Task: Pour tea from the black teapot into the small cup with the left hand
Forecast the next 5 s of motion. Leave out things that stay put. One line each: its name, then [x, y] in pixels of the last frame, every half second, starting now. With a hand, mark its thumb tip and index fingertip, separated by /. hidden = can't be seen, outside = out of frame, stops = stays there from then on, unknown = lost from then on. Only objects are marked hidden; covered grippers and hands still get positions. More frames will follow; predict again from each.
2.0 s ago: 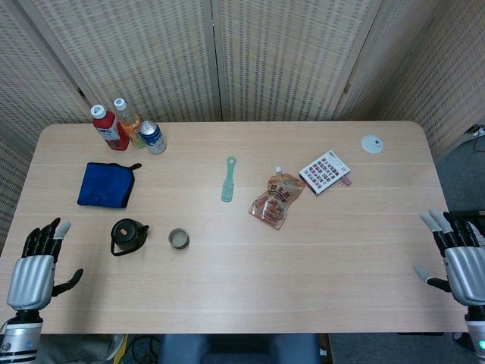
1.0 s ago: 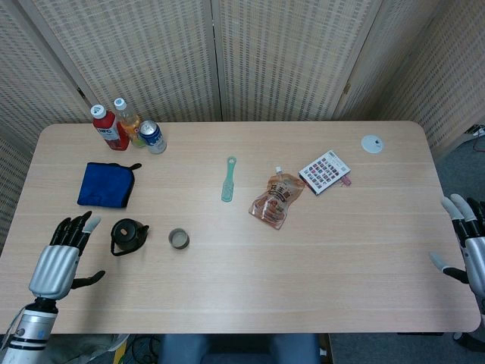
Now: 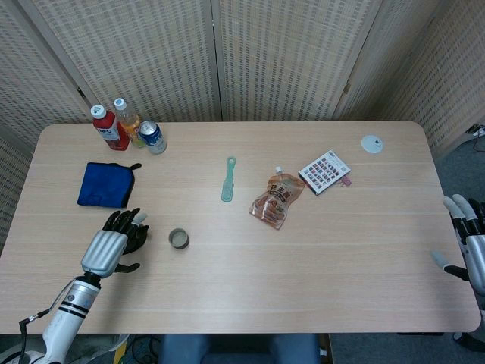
black teapot: [128, 235] [128, 235] [127, 232] [126, 225] stops
left robot hand: [139, 265]/[145, 215] [136, 259]/[142, 210] [128, 252]/[130, 204] [118, 245]/[121, 197] [114, 246]/[116, 202] [116, 255]/[119, 225] [119, 256]/[121, 231] [120, 257]/[121, 232] stops

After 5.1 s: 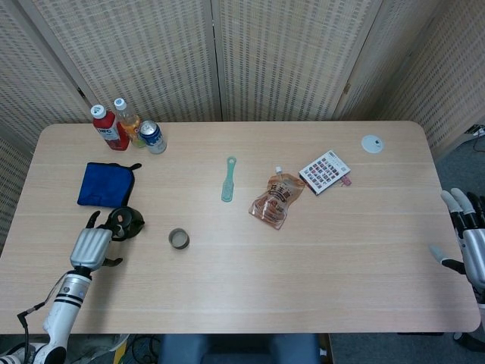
black teapot: [125, 224] [124, 225] [123, 226] [122, 228] [121, 232] [120, 237] [114, 241] [111, 240] [108, 237] [113, 236] [120, 236]
left robot hand: [122, 259]/[121, 235] [122, 262]/[121, 237] [122, 265]/[121, 241] [123, 268]/[118, 248] [125, 260]/[115, 253] [135, 240]/[113, 245] [128, 231]/[105, 241] [122, 227]/[100, 237] [118, 224]/[97, 234] [120, 221]/[102, 232] [129, 222]/[109, 233]
right robot hand: [430, 246]/[442, 193] [430, 246]/[441, 193] [430, 247]/[442, 194] [431, 248]/[442, 194] [431, 246]/[443, 192] [429, 245]/[442, 191] [430, 245]/[443, 191] [432, 247]/[445, 193] [433, 248]/[447, 194] [442, 241]/[460, 187] [439, 245]/[456, 190]

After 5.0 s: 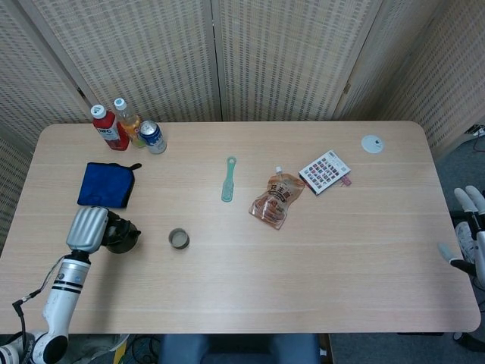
black teapot: [120, 236] [137, 233] [145, 228] [151, 226] stops
left robot hand: [129, 222]/[109, 233] [148, 222]/[128, 231] [160, 223]/[141, 231] [170, 226]/[152, 230] [176, 230]/[159, 230] [177, 230]/[161, 230] [176, 229]/[160, 229] [175, 228]/[158, 229] [175, 227]/[158, 228] [172, 224]/[155, 228] [162, 219]/[145, 226]

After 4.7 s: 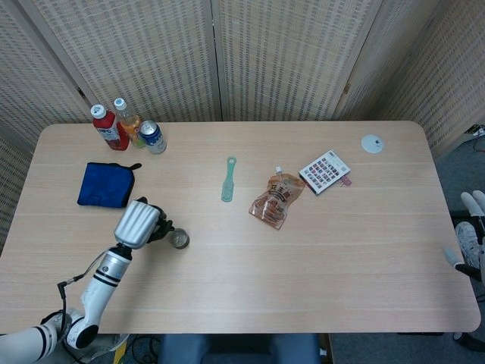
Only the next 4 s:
black teapot: [152, 224] [149, 224] [135, 224] [128, 228] [125, 231] stops
left robot hand: [171, 222]/[153, 227] [157, 218]/[140, 224] [140, 209]/[121, 219] [135, 212]/[116, 222] [135, 217]/[115, 227] [136, 220]/[115, 228] [134, 224]/[117, 230] [124, 225]/[119, 209] [108, 239]/[96, 217]
right robot hand: [444, 248]/[462, 193] [440, 247]/[458, 193] [438, 247]/[453, 191] [437, 247]/[452, 192] [436, 247]/[451, 192] [436, 247]/[451, 193] [436, 248]/[451, 194] [431, 249]/[445, 194] [413, 258]/[417, 206]

